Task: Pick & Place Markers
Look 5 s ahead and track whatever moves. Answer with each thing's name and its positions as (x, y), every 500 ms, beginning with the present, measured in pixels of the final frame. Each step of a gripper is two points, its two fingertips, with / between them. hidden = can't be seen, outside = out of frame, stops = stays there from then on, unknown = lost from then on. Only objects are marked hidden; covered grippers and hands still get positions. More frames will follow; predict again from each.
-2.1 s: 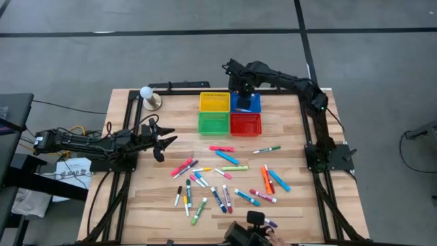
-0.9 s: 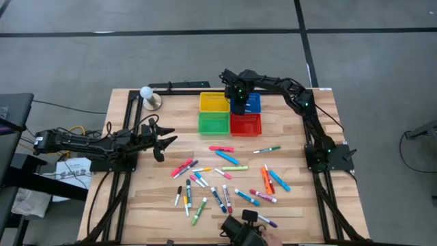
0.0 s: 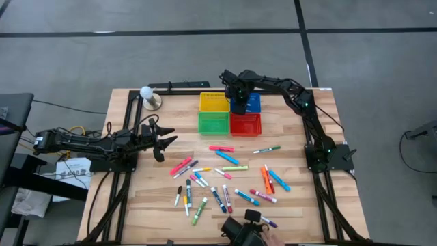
robot's right gripper: (242, 105)/(243, 101) (239, 97)/(239, 93) (241, 96)/(242, 92) (241, 107)/(242, 102) (239, 133)/(240, 128) (248, 171)/(249, 166) (259, 197)/(260, 192) (265, 209)/(268, 204) (265, 225)/(268, 215) (267, 233)/(271, 223) (271, 229)/(274, 220)

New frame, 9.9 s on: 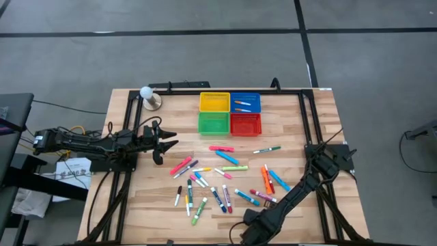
robot's right gripper: (262, 225)/(263, 223) (260, 223)/(261, 222) (260, 223)/(261, 221) (272, 202)/(272, 200) (274, 192)/(275, 190) (264, 175)/(265, 173) (255, 139)/(256, 137) (258, 113)/(260, 112) (258, 100)/(259, 99) (255, 98)/(257, 97) (246, 104)/(247, 103)

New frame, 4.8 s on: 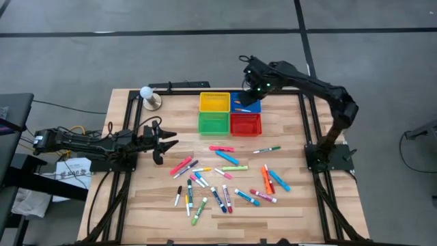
robot's right gripper: (248, 100)/(249, 100) (243, 106)/(244, 105) (241, 101)/(243, 101) (243, 101)/(244, 100) (244, 101)/(245, 100) (244, 101)/(245, 100) (244, 102)/(245, 100) (244, 101)/(245, 100) (244, 102)/(245, 100) (246, 107)/(247, 106) (248, 111)/(249, 108)

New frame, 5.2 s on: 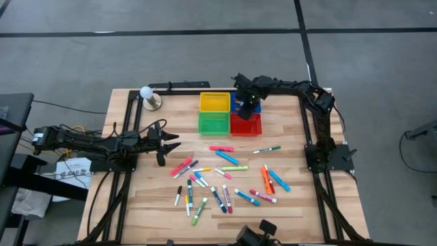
robot's right gripper: (246, 110)/(248, 108) (246, 111)/(247, 108) (243, 107)/(244, 105) (245, 104)/(246, 101) (246, 107)/(247, 104) (243, 113)/(244, 111) (238, 142)/(238, 138) (239, 159)/(239, 155) (240, 170)/(240, 166) (224, 174)/(225, 170) (219, 177)/(220, 173)

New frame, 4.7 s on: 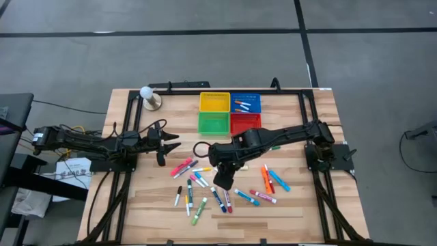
robot's right gripper: (222, 172)/(224, 169) (218, 180)/(219, 176) (218, 184)/(221, 176) (223, 183)/(226, 175) (219, 180)/(222, 172) (215, 176)/(220, 169) (221, 181)/(225, 173) stops

